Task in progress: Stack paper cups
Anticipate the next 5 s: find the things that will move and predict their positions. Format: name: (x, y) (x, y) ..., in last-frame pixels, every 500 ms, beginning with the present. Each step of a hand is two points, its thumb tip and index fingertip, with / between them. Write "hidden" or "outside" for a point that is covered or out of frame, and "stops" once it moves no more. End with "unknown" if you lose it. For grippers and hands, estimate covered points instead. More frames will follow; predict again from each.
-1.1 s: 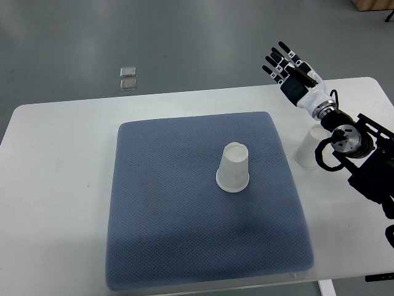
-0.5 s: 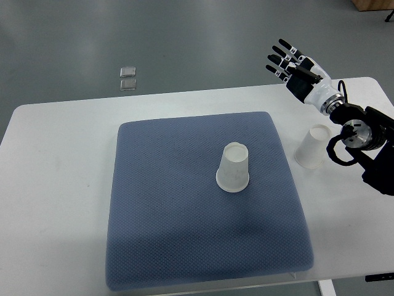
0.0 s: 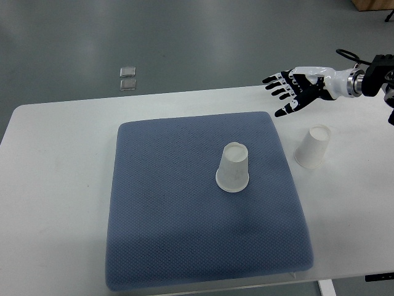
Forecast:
white paper cup: (313, 147) (313, 147) (313, 147) (313, 147) (313, 147) (313, 147) (313, 147) (312, 148) (312, 148) (315, 128) (321, 87)
five-fingered robot hand: (276, 115)/(263, 81) (330, 97)/(296, 70) (345, 96)/(304, 70) (336, 122)/(302, 96) (326, 141)/(299, 115) (327, 149)/(303, 124) (325, 152)/(302, 128) (322, 151)/(303, 131) (319, 150)/(304, 135) (323, 128)/(307, 115) (331, 85)/(310, 72)

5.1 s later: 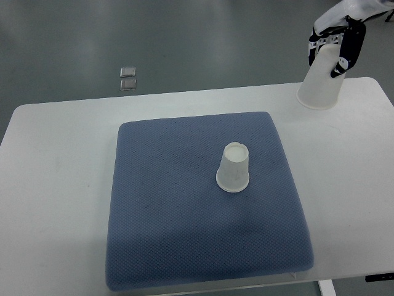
white paper cup: (322, 78) (298, 67) (222, 108) (227, 119) (232, 131) (234, 140) (233, 147) (231, 155) (230, 165) (230, 170) (230, 170)
five-fingered robot hand: (333, 76)/(311, 64) (311, 64)/(285, 52) (231, 106)/(208, 93) (235, 117)/(214, 105) (240, 129)/(219, 117) (242, 139)/(222, 127) (240, 146)/(221, 134) (238, 155)/(220, 142) (241, 158)/(217, 139) (239, 103)/(223, 72) (288, 40)/(256, 12)

